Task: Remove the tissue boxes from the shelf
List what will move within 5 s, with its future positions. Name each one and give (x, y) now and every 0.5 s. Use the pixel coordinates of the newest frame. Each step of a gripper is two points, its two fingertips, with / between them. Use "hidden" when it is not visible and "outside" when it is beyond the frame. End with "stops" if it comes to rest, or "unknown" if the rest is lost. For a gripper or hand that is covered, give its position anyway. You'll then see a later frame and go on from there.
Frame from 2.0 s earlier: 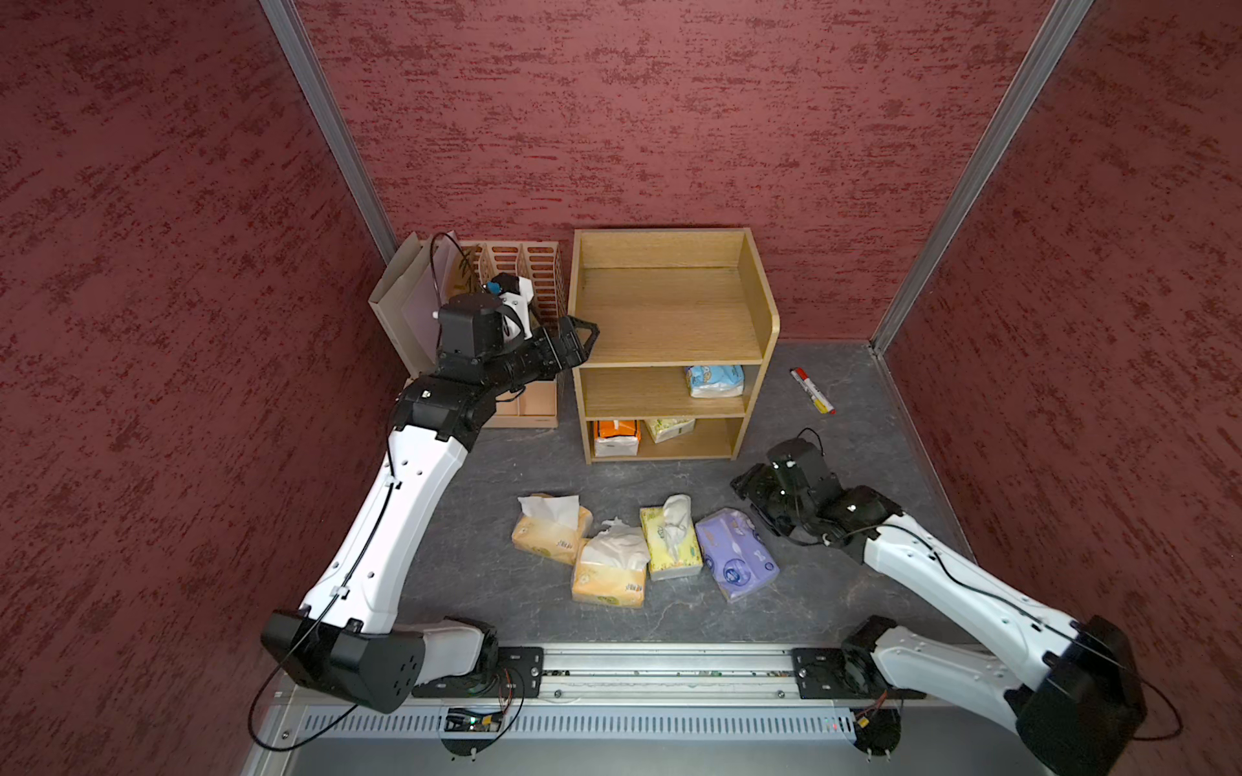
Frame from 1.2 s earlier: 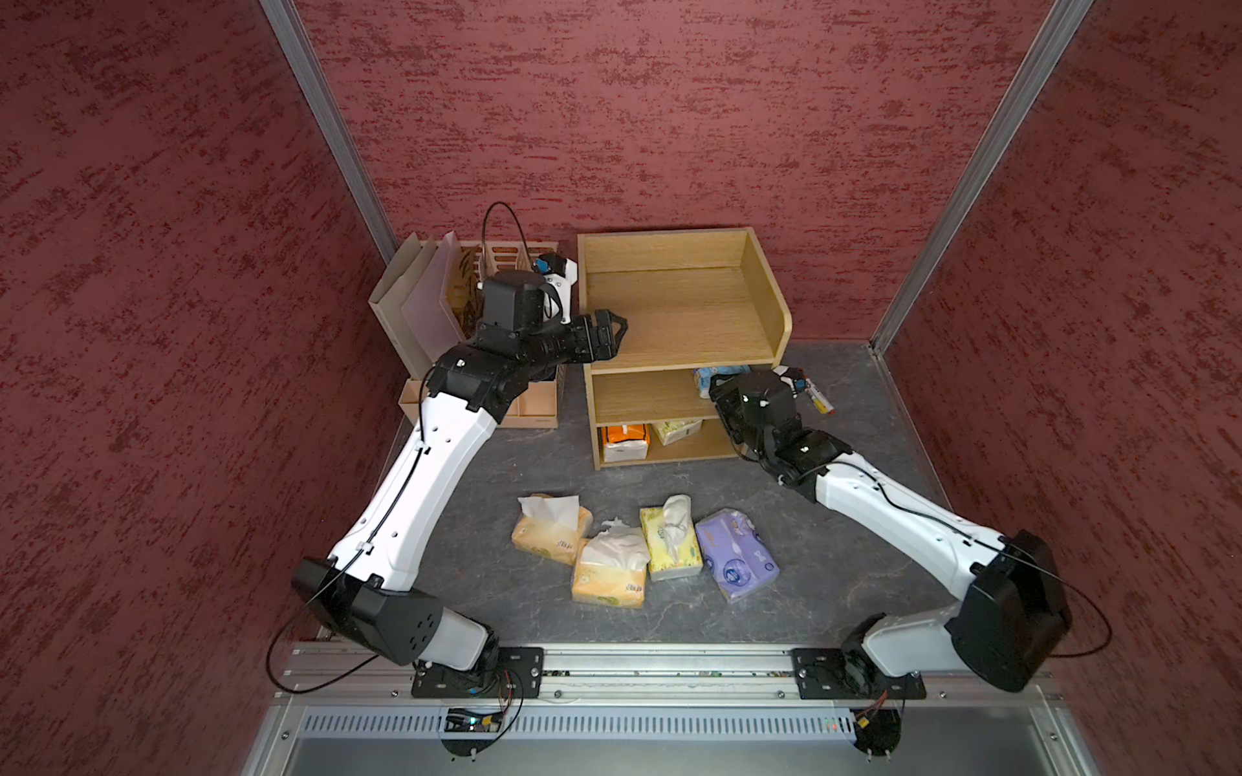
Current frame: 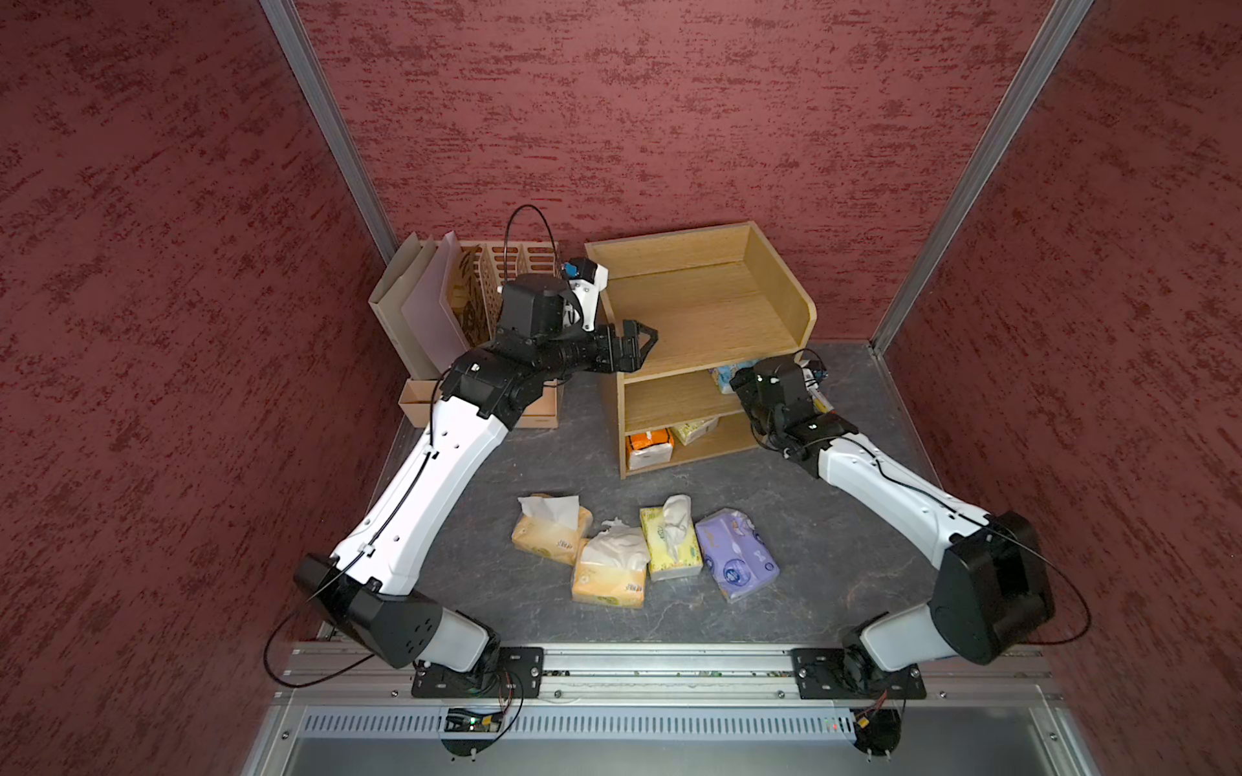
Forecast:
blue tissue pack: (739, 372) (737, 372) (734, 374) (735, 412) (771, 501) (791, 523) (790, 532) (792, 532) (790, 539) stops
robot's left gripper: (610, 333)/(656, 336) (609, 330)/(655, 333) (607, 333)/(652, 335) (571, 327)/(616, 319) (564, 331)/(609, 320) (570, 329)/(615, 320) (577, 331)/(622, 323) (579, 332)/(624, 324) (589, 337)/(633, 329) (596, 326)/(640, 318) (601, 328)/(644, 322)
robot's right gripper: (740, 371)/(755, 399) (746, 369)/(758, 389) (752, 383)/(752, 384) (764, 422)/(764, 423) (810, 522)/(811, 523) (829, 525)/(830, 525) (816, 522)/(846, 543) (802, 496)/(825, 509) (786, 510)/(807, 526) (786, 470)/(807, 494) (720, 447)/(733, 469)

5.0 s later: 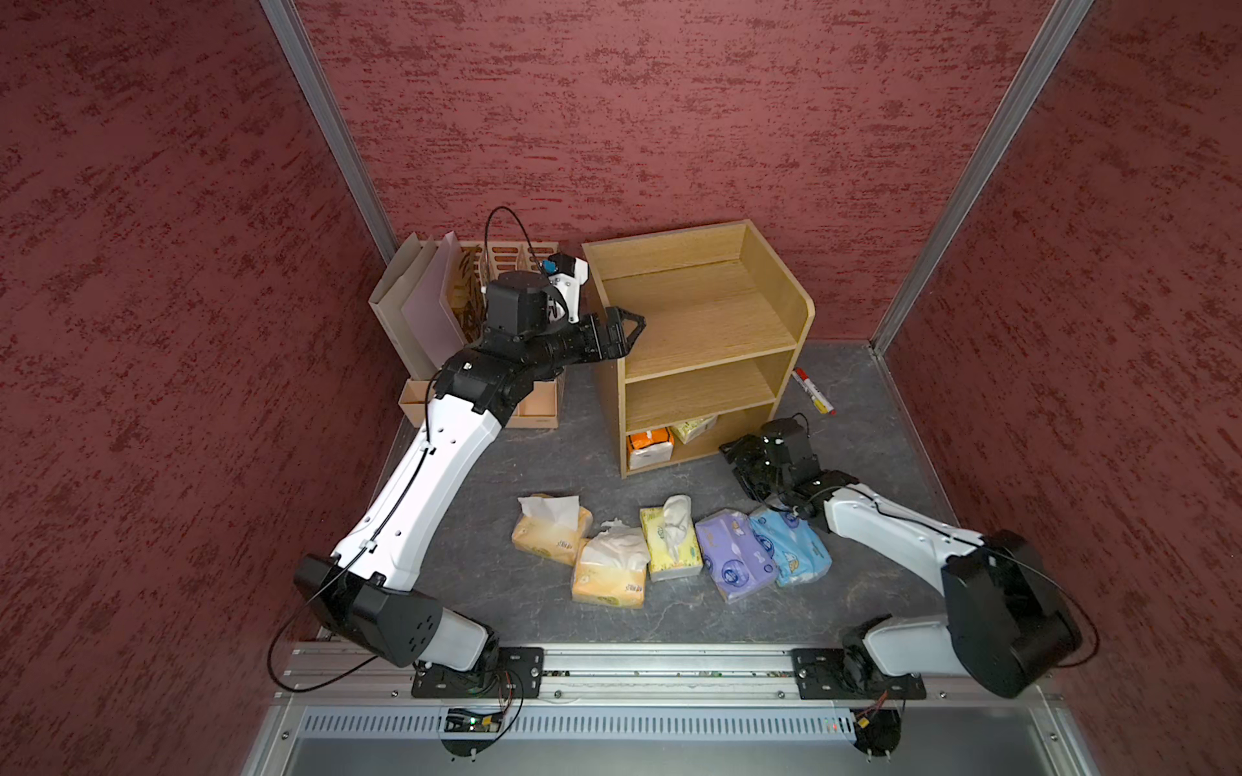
orange tissue pack: (650, 444) (650, 444) (650, 444) (648, 447) (658, 459) (693, 489) (769, 501) (820, 501) (832, 509) stops
robot's right gripper: (721, 447)/(733, 469) (685, 435)/(694, 455) (668, 421)/(676, 441) (658, 427)/(662, 434) (673, 446)/(674, 447) (719, 481)/(720, 482) (824, 497)/(825, 499) (860, 490)/(862, 492) (854, 506)/(875, 528) (875, 486)/(903, 515) (830, 523)/(851, 541)

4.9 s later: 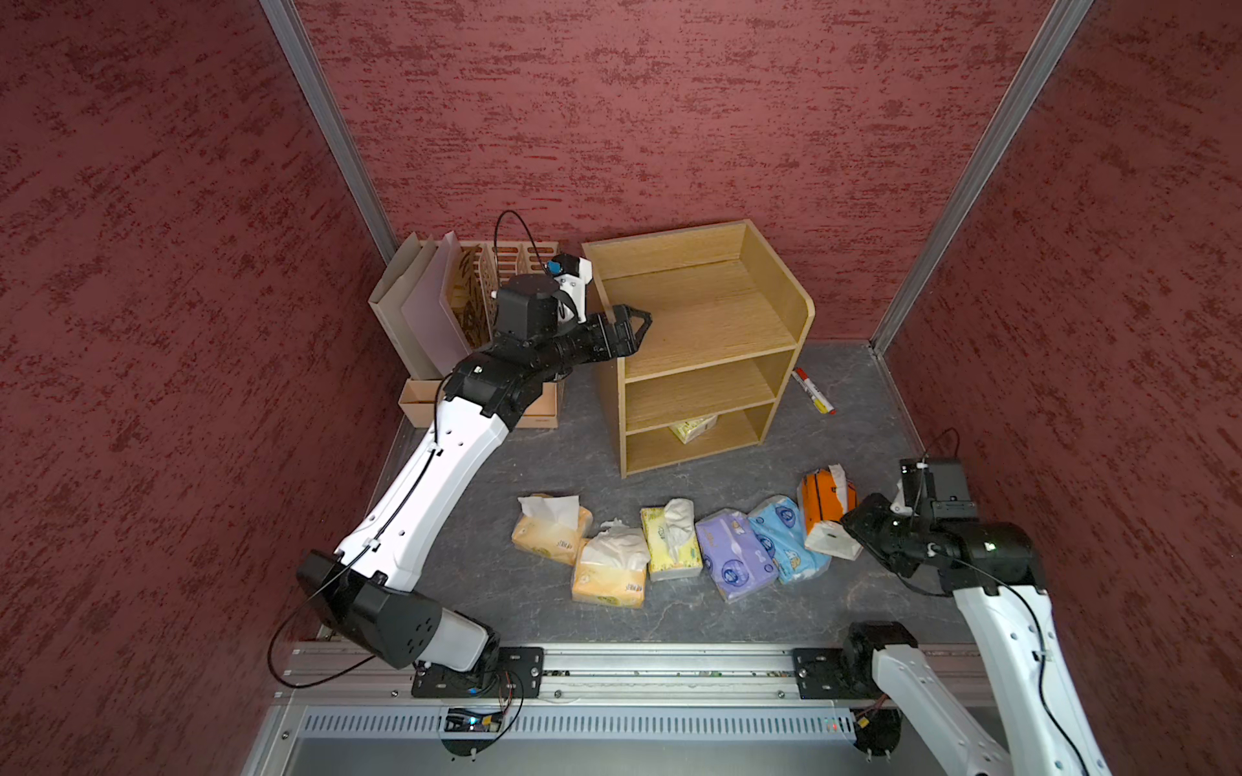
robot's right gripper: (842, 519)/(863, 538) (794, 509)/(817, 528) (823, 528)/(849, 550) (837, 527)/(864, 549) (851, 527)/(878, 549) (834, 474)/(849, 499) (733, 449)/(744, 469) (726, 442)/(732, 461) (712, 419)/(717, 438) (697, 408)/(702, 426) (697, 419)/(697, 419)

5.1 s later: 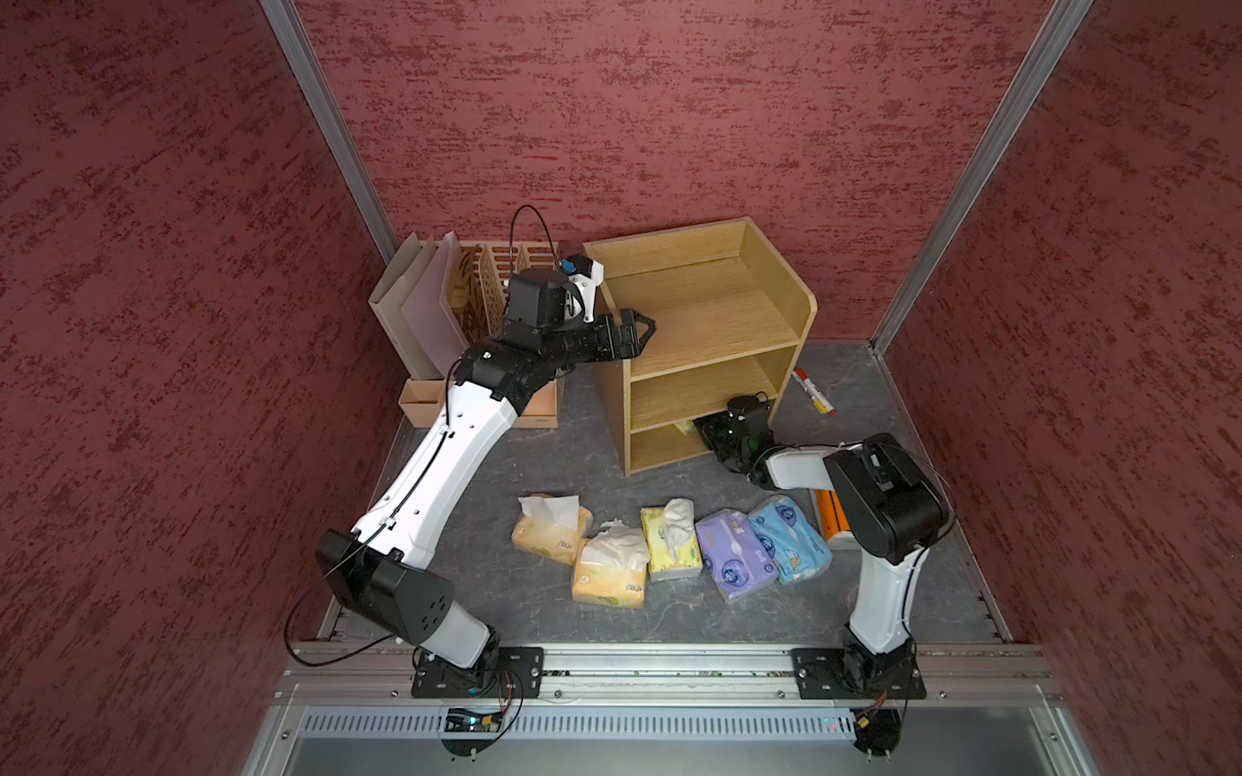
pale yellow tissue pack: (695, 419) (695, 446) (730, 491) (739, 501) stops
robot's left gripper: (611, 330)/(655, 326) (610, 329)/(653, 325) (600, 325)/(645, 320) (533, 327)/(584, 317) (473, 415)/(526, 404) (460, 469)/(512, 459) (459, 466)/(509, 455) (479, 449)/(526, 444) (483, 434)/(530, 430) stops
robot's right gripper: (697, 420)/(697, 421) (716, 461)/(716, 461) (761, 510)/(762, 510) (751, 445)/(798, 465) (825, 406)/(876, 429) (831, 418)/(882, 432) (822, 396)/(871, 405) (814, 404)/(862, 411) (812, 436)/(861, 441) (804, 441)/(850, 448) (800, 430)/(846, 436)

